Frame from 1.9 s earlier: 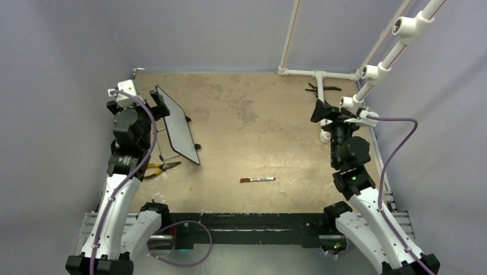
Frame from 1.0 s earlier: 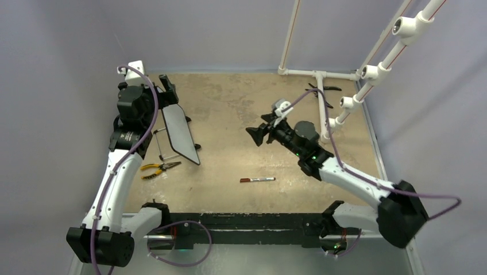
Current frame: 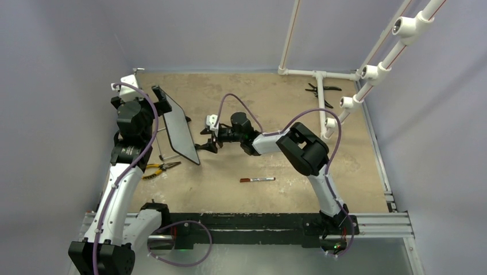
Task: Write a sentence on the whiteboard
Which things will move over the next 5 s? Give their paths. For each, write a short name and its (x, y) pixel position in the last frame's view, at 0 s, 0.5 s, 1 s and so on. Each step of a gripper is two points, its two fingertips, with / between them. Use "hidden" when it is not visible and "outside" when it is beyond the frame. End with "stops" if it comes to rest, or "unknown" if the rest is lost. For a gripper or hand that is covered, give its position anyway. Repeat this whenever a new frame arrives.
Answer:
black-framed whiteboard: (178, 127) (178, 127) (178, 127) (176, 128) (175, 128) (182, 129) (210, 122) (225, 117) stops
robot's left gripper: (137, 100)/(163, 93) (137, 100)/(163, 93) (138, 101)/(164, 94) (138, 101)/(164, 94) (138, 101)/(164, 94) (138, 101)/(164, 94) (138, 101)/(164, 94) (138, 101)/(164, 94) (143, 101)/(168, 96) (210, 98)/(230, 110) (251, 156)/(259, 174)
robot's right gripper: (199, 147)/(200, 133) (198, 151)/(199, 139) (196, 150)/(196, 140) (192, 159)/(192, 151) (190, 158)/(191, 150) (195, 155)/(195, 153) (214, 150)/(216, 149) (223, 145)/(225, 144) (226, 148)/(235, 143) (244, 132)/(259, 127) (270, 121)/(287, 118)

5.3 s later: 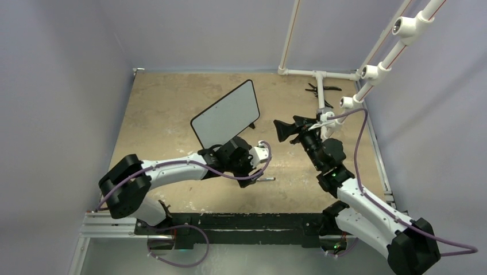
white marker pen: (260, 179) (258, 172) (256, 163) (252, 145) (251, 145) (251, 146) (252, 146) (256, 143) (264, 135) (271, 128) (275, 126)
robot's left gripper: (249, 166)/(255, 182) (247, 174)/(251, 182) (246, 177)/(247, 178) (239, 149)/(240, 150) (238, 154)/(239, 156) (240, 157)/(240, 158) (237, 153)/(242, 162) (243, 154)/(244, 157) (236, 153)/(238, 155) (236, 159)/(237, 160) (232, 170)/(235, 172)
robot's right gripper: (275, 120)/(293, 115) (280, 121)/(298, 116) (281, 123)/(300, 119) (261, 126)/(276, 115) (252, 142)/(254, 133) (242, 152)/(242, 150) (242, 152)/(242, 151) (248, 148)/(248, 147) (260, 132)/(260, 131) (269, 124)/(270, 123) (271, 124)/(272, 123)

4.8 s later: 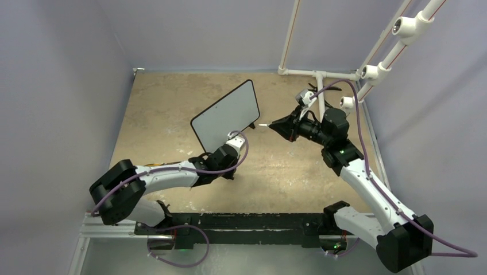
white marker pen: (274, 126) (275, 125) (257, 128) (236, 126) (222, 125) (216, 125) (213, 122) (212, 125) (214, 130) (214, 126) (214, 124)
robot's left gripper: (233, 168)/(235, 169) (228, 163)/(242, 170) (211, 116)/(228, 123) (185, 109)/(202, 113) (188, 120)/(197, 122) (191, 120)/(195, 121) stops
robot's right gripper: (270, 124)/(272, 122) (272, 123)/(273, 122) (254, 125)/(255, 124) (226, 125)/(227, 124) (217, 124)/(218, 123) (210, 124)/(211, 123) (208, 121)/(209, 119) (207, 122)/(208, 121) (208, 129)/(209, 128) (208, 124)/(209, 123) (209, 122)/(210, 121)

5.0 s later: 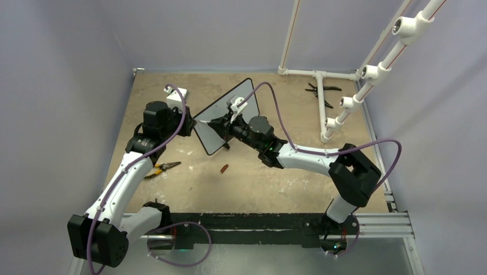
robot's left gripper: (193, 121)/(195, 121) (193, 121)/(195, 121) (192, 121)/(195, 121) (192, 121)/(195, 121) (193, 121)/(195, 121) (193, 121)/(195, 121) (192, 121)/(194, 121) (192, 121)/(194, 121) (192, 121)/(194, 121) (186, 115)/(196, 118) (194, 103)/(206, 107)
robot's right gripper: (209, 122)/(210, 121) (207, 121)/(208, 120) (208, 119)/(210, 118) (211, 121)/(212, 120) (209, 125)/(210, 123) (210, 123)/(212, 121) (212, 123)/(214, 122) (215, 127)/(217, 126) stops

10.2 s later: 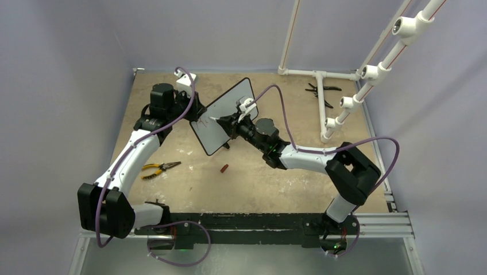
white marker pen: (223, 122) (222, 122) (222, 122) (222, 122) (222, 123) (223, 125) (224, 123) (225, 125) (227, 125) (231, 126) (240, 129)
robot's left gripper: (204, 107)/(206, 108) (204, 107)/(206, 108) (204, 107)/(206, 108) (204, 107)/(205, 108) (204, 107)/(206, 108) (204, 107)/(205, 108) (203, 107)/(205, 108) (203, 107)/(205, 108) (204, 107)/(206, 108) (208, 109)/(213, 111) (217, 111)/(218, 112)
robot's right gripper: (218, 119)/(220, 118) (218, 118)/(219, 117) (217, 118)/(219, 117) (217, 119)/(218, 118) (217, 120)/(218, 119) (218, 121)/(220, 120) (220, 119)/(222, 119) (221, 123)/(223, 122) (220, 128)/(221, 127) (228, 122)/(230, 121) (237, 126)/(238, 125)

